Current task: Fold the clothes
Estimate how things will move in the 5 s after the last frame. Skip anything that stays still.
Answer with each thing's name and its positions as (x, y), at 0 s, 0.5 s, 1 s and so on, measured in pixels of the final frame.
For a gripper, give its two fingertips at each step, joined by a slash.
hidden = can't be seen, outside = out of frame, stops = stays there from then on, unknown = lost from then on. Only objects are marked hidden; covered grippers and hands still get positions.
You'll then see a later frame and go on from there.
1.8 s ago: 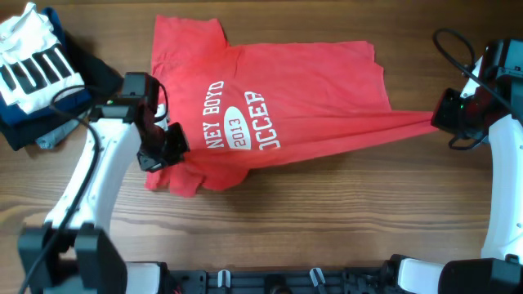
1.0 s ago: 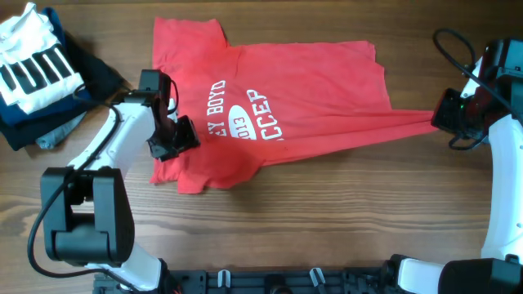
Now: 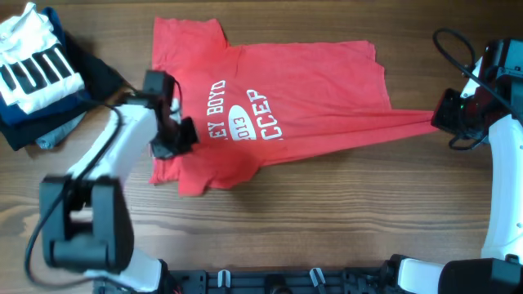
red soccer T-shirt: (260, 102) (258, 91) (274, 135) (296, 193) (381, 190) (376, 193) (375, 194) (375, 194) (375, 194) (375, 194) (370, 179)
robot's left gripper: (190, 149)/(190, 149) (138, 97)/(138, 97) (89, 111)/(89, 111) (42, 95)/(42, 95) (153, 39)/(153, 39) (212, 107)/(221, 104) (245, 166)/(268, 166) (254, 191)/(275, 190) (255, 192)/(274, 191) (271, 194)/(272, 194) (265, 147)/(265, 147)
robot's right gripper: (446, 122)/(446, 122) (452, 122)/(452, 122) (490, 116)/(490, 116) outside (461, 56)/(461, 56) (464, 61)/(464, 61) (463, 65)/(463, 65) (462, 67)/(462, 68) stops

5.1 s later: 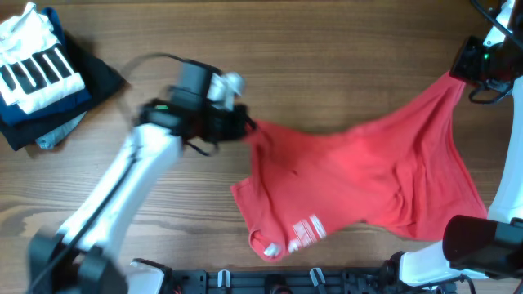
red soccer T-shirt: (368, 174) (279, 127) (266, 106) (284, 76) (281, 35) (281, 61) (286, 89) (287, 108) (285, 111) (284, 106) (283, 101)
robot's left gripper: (253, 123)/(253, 123) (138, 55)/(138, 55) (112, 68)/(112, 68) outside outside (162, 106)/(162, 106) (159, 152)/(159, 152) (154, 191)/(154, 191) (138, 149)/(138, 149) (143, 117)/(143, 117) (148, 103)/(148, 103)
robot's right gripper: (463, 71)/(463, 71) (507, 73)/(508, 73) outside outside outside (437, 87)/(437, 87) (439, 150)/(439, 150) (455, 172)/(456, 172) (455, 159)/(455, 159) (451, 129)/(452, 129) (430, 122)/(431, 122)

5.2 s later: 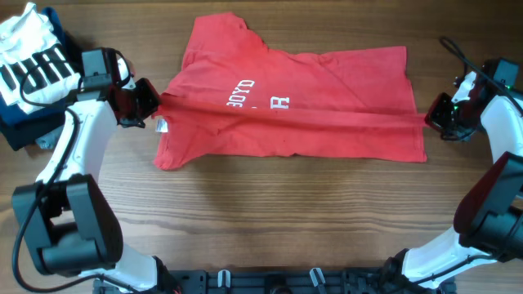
red soccer T-shirt: (283, 101) (283, 101) (283, 101) (279, 104) (269, 111) (261, 117) stops
robot's left gripper: (154, 102)/(154, 102) (143, 117)/(170, 99) (157, 157)/(168, 149) (160, 169)/(175, 159) (147, 169)/(147, 169) (135, 194)/(136, 194) (117, 166)/(142, 147) (166, 156)/(188, 143) (181, 161)/(201, 152) (184, 156)/(199, 149) (188, 157)/(196, 154)
robot's right gripper: (428, 121)/(428, 122) (414, 111)/(435, 123) (413, 115)/(434, 127) stops

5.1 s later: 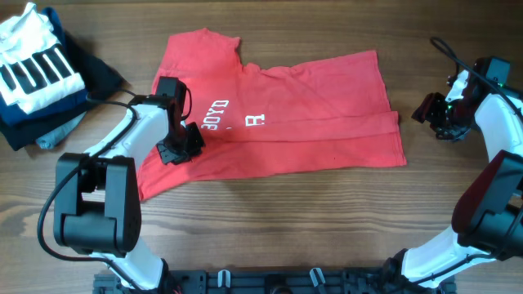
robot's left gripper: (188, 157)/(196, 154) (195, 154)/(195, 154) (214, 139)/(214, 139) (215, 145)/(236, 136) (186, 115)/(214, 104) (155, 59)/(190, 50) (142, 49)/(172, 40) (161, 58)/(170, 56) (173, 64)/(175, 63) (158, 65)/(175, 61) (168, 68)/(168, 68)
robot's right gripper: (414, 116)/(433, 128) (414, 116)/(433, 128) (414, 116)/(433, 128) (414, 116)/(433, 128) (414, 112)/(435, 124) (386, 97)/(423, 109) stops

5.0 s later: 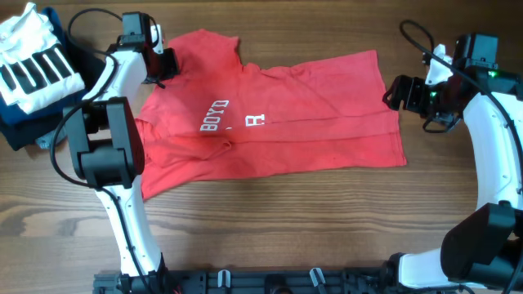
red soccer T-shirt: (261, 117) (261, 117) (261, 117) (261, 118) (261, 118) (262, 118) (262, 126) (263, 136) (265, 142) (266, 146) (265, 147)
robot's left gripper: (169, 68)/(169, 68) (170, 69)/(170, 69) (168, 77)/(168, 77) (168, 79)/(168, 79) (168, 79)/(168, 79) (154, 66)/(154, 66) (147, 77)/(147, 77) (134, 112)/(134, 112) (135, 126)/(135, 126) (132, 135)/(132, 135) (131, 140)/(133, 139)
robot's right gripper: (385, 98)/(420, 109) (386, 71)/(416, 79) (351, 44)/(379, 46) (355, 51)/(382, 55) (368, 55)/(369, 55) (389, 52)/(389, 52) (407, 69)/(407, 69) (410, 103)/(410, 103) (414, 118)/(415, 118) (412, 122)/(417, 123) (394, 119)/(397, 119)

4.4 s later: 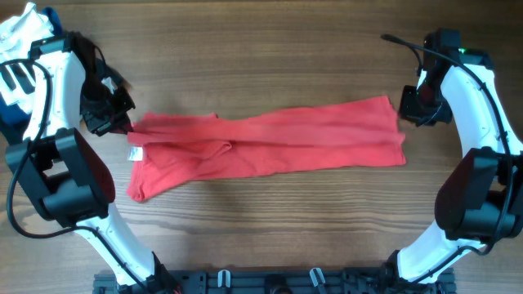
robot's left gripper: (132, 133)/(132, 133) (131, 140)/(133, 139) (129, 139)/(137, 135) (128, 117)/(152, 102) (133, 116)/(154, 102) (145, 114)/(160, 105) (141, 117)/(155, 110) (142, 122)/(150, 118) (149, 118)/(149, 118) (155, 119)/(155, 119) (159, 141)/(159, 141)
robot's right gripper: (413, 121)/(416, 122) (401, 121)/(404, 122) (380, 125)/(382, 126) (374, 135)/(377, 135) stops

